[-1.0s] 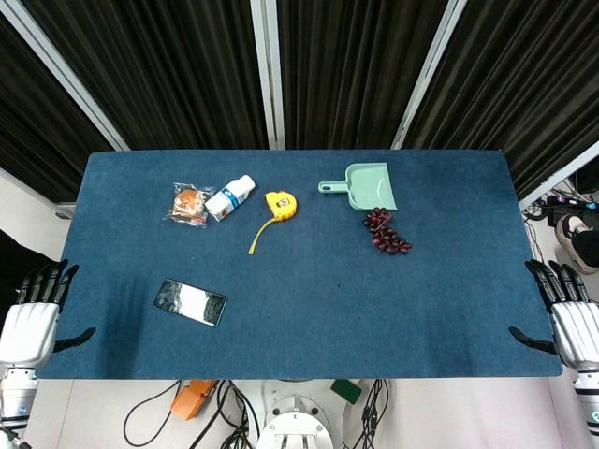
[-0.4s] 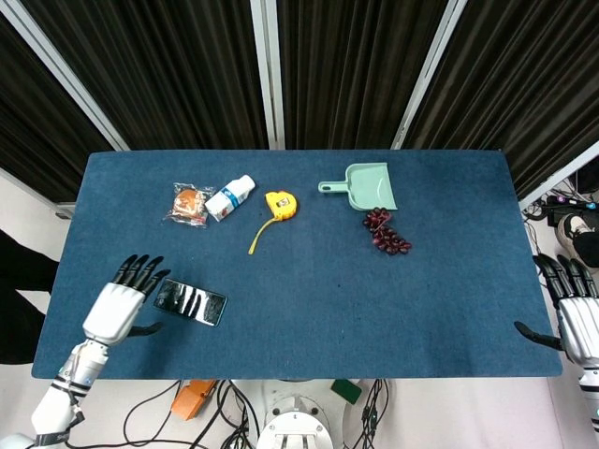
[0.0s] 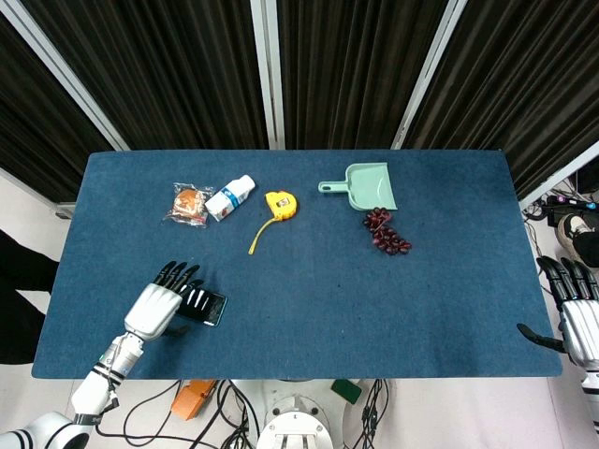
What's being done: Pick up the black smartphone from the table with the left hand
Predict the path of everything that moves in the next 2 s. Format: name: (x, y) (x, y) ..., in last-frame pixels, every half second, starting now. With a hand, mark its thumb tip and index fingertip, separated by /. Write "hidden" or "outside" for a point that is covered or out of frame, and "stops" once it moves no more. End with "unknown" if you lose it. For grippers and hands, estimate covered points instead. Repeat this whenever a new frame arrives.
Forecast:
black smartphone: (190, 302) (190, 302) (191, 301) (191, 296) (195, 287)
left hand: (188, 328)/(202, 281) (189, 326)/(200, 284) (192, 321)/(199, 284) (193, 306)/(200, 282) (198, 291)/(207, 272)

